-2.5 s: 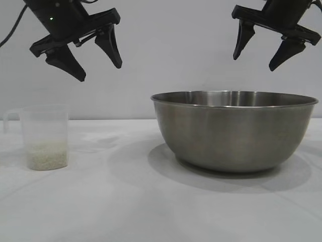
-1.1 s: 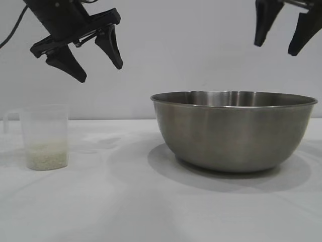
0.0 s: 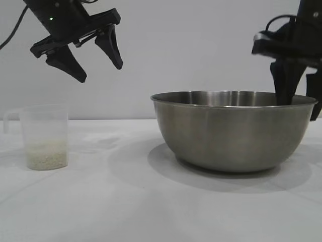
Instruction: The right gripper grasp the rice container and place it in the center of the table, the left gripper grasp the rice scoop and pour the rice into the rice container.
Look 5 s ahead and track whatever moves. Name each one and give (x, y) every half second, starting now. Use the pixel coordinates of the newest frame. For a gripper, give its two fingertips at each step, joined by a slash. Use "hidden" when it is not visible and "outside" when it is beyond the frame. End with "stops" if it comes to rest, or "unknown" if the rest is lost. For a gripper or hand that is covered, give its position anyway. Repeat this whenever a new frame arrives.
stainless steel bowl: (234, 130) (220, 131) (186, 136) stops
right gripper: (285, 115)/(313, 119) (284, 118)/(290, 118) (251, 114)/(263, 116) (256, 72)/(296, 78) (292, 34)/(321, 39) outside outside outside outside outside outside

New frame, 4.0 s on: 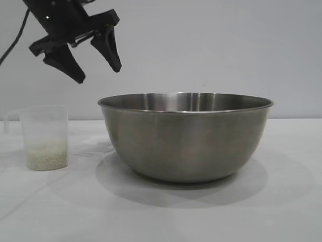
clear plastic measuring cup: (43, 137) (43, 137) (43, 137) (43, 137) (43, 137) (43, 137) (43, 137) (43, 137) (45, 136) (54, 134) (62, 131)
left gripper: (81, 82)/(118, 71) outside outside outside outside outside outside outside (15, 124)/(5, 115) (32, 119)/(23, 113) (49, 114)/(41, 111)

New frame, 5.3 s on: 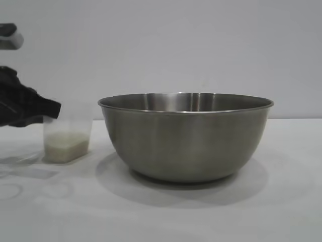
clear plastic measuring cup: (67, 130) (102, 65) (137, 24) (141, 35) (151, 39) (158, 40) (164, 39) (163, 38) (162, 38) (148, 34) (132, 29)
left gripper: (58, 111)/(51, 109) (86, 56)/(82, 52) (113, 23)/(115, 12) (143, 3)/(140, 0) (163, 10)/(163, 4) (176, 13)/(178, 5) (183, 12)/(186, 4) (184, 11)/(188, 4) (184, 14)/(188, 7) (162, 17)/(163, 11) (136, 20)/(134, 16)

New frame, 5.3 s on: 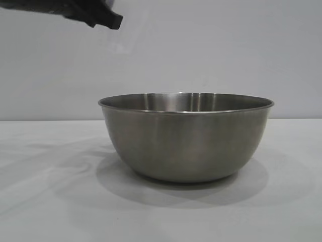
clear plastic measuring cup: (122, 26) (76, 59) (68, 101) (69, 113) (70, 122) (70, 128) stops
left gripper: (120, 22)/(115, 19) (84, 47)/(77, 46) (75, 87)/(67, 85) (64, 107)/(53, 99) (52, 125)/(37, 110) (39, 121)/(22, 106) (24, 80)/(7, 74) (13, 56)/(0, 50) outside outside outside

